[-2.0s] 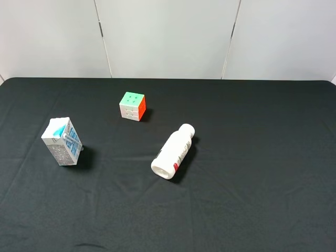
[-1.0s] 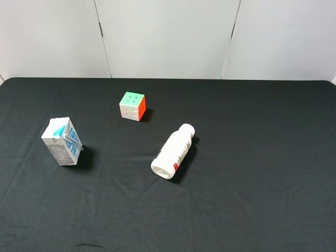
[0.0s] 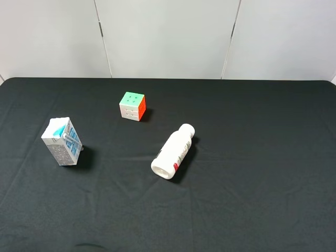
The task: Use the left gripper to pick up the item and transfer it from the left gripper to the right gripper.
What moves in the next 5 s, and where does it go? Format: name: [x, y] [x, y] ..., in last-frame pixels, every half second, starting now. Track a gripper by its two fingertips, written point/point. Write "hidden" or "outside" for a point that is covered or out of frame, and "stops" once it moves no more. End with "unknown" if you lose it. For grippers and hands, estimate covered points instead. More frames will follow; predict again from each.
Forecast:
white and blue milk carton: [62, 142] [62, 142] [62, 142] [62, 142] [62, 142] [62, 142] [63, 142] [64, 142] [64, 142] [57, 132] [65, 126]
left gripper: outside outside outside outside [75, 128]/[26, 132] [86, 137]/[40, 141] [85, 142]/[44, 144] [75, 143]/[52, 142] [74, 143]/[52, 142] [68, 131]/[44, 131] [76, 123]/[53, 125]

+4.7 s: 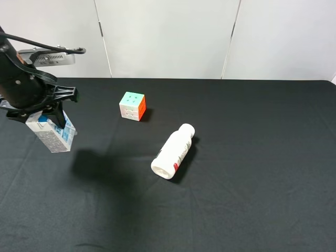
white and blue milk carton: [51, 129] [73, 124] [100, 110] [131, 91] [149, 93] [158, 90] [160, 90] [160, 90] [160, 90] [160, 88] [161, 87]
left gripper: [63, 128]/[39, 127] [83, 121]/[61, 124] [108, 104]/[88, 112] [136, 83]/[118, 95] [153, 86]/[134, 97] [161, 84]/[142, 96] [162, 84]/[143, 96] [162, 84]/[143, 95] [162, 83]/[143, 95] [162, 82]/[143, 94] [163, 79]/[144, 92]
right gripper: outside outside outside outside outside outside outside [269, 109]/[301, 59] [201, 98]/[229, 45] [174, 107]/[201, 56] [157, 115]/[185, 65]

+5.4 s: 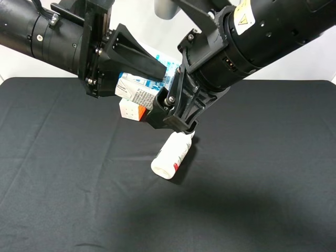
white and blue milk carton: [162, 86] [162, 86] [162, 86] [163, 87] [165, 90] [165, 90] stops
left gripper: [164, 75]/[145, 90] [164, 75]/[145, 90] [165, 75]/[145, 90] [168, 68]/[144, 94] [174, 51]/[139, 103] [136, 52]/[106, 97] [82, 54]/[57, 87] [4, 65]/[0, 89] outside outside outside
right gripper: [147, 121]/[175, 70] [145, 120]/[172, 71] [150, 116]/[168, 81] [151, 116]/[168, 82] [151, 119]/[170, 85] stops

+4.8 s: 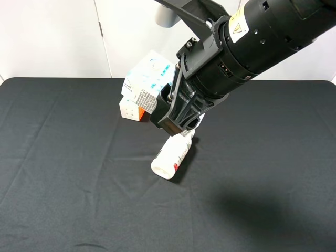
white and blue milk carton: [166, 92] [167, 93] [172, 98] [205, 91] [255, 80] [265, 95] [253, 116] [249, 123] [245, 131] stops
right gripper: [151, 120]/[171, 87] [151, 120]/[171, 87] [154, 124]/[177, 91] [187, 114]/[210, 86] [235, 97]/[261, 77] [247, 109]/[272, 92] [239, 129]/[263, 114] [236, 136]/[261, 122] [233, 144]/[259, 129] [233, 132]/[263, 121] [244, 108]/[280, 101]

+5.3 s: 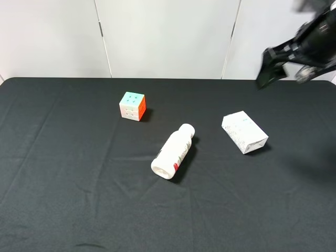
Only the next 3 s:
right gripper: [259, 88]/[298, 80] [294, 123]/[317, 119] [330, 159]/[335, 157] outside outside outside outside

